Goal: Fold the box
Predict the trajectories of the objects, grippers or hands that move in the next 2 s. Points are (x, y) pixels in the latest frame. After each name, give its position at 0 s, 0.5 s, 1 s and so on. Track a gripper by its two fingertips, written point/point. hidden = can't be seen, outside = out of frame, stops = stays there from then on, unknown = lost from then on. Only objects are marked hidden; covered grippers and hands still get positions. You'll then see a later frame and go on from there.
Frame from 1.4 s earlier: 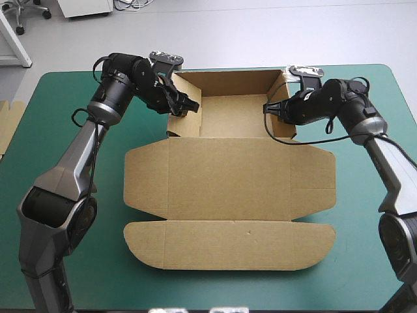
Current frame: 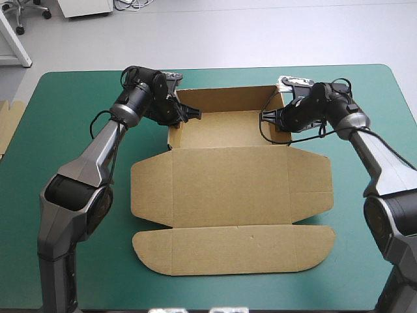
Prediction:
left gripper: (179, 128)/(174, 128) (177, 131)/(172, 131) (175, 133)/(170, 133) (175, 133)/(167, 133) (175, 132)/(165, 132)
right gripper: (274, 130)/(279, 131) (271, 130)/(276, 131) (268, 131)/(272, 133) (265, 132)/(272, 134) (264, 132)/(274, 134)

